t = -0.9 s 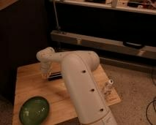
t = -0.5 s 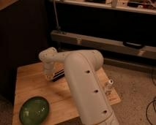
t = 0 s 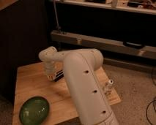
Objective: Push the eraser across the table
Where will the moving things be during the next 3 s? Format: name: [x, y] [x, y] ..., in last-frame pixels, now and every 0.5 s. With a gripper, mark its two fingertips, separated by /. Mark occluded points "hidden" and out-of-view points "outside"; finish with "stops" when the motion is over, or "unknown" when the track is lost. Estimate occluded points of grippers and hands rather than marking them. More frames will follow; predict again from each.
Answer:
black eraser with white stripes: [61, 74] [62, 74] [62, 74] [63, 74] [64, 74] [66, 75] [69, 76]
robot's right gripper: [51, 79]/[52, 78] [55, 78]/[56, 78] [49, 74]/[50, 74] [53, 75]/[54, 74] [56, 77]/[57, 77] [61, 75]/[62, 75] [68, 79]/[69, 78]

